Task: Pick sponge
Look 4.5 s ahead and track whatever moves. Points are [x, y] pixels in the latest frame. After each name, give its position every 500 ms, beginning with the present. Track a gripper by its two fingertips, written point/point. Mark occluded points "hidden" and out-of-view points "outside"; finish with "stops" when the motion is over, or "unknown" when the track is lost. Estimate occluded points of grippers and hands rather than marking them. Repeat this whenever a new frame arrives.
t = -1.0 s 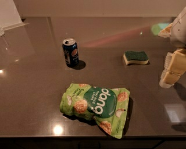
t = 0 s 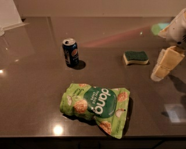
green and yellow sponge: [136, 58] [136, 58] [136, 58] [136, 58] [136, 58] [136, 58] [136, 58] [135, 56] [134, 52] [131, 45]
robot gripper: [155, 79]/[159, 34] [147, 70]/[157, 33] [144, 67]/[156, 35] [142, 66]/[155, 38] [141, 65]/[154, 40] [137, 67]/[151, 44] [136, 64]/[145, 48] [135, 61]/[139, 52] [133, 57]/[138, 47] [131, 51]/[135, 41]

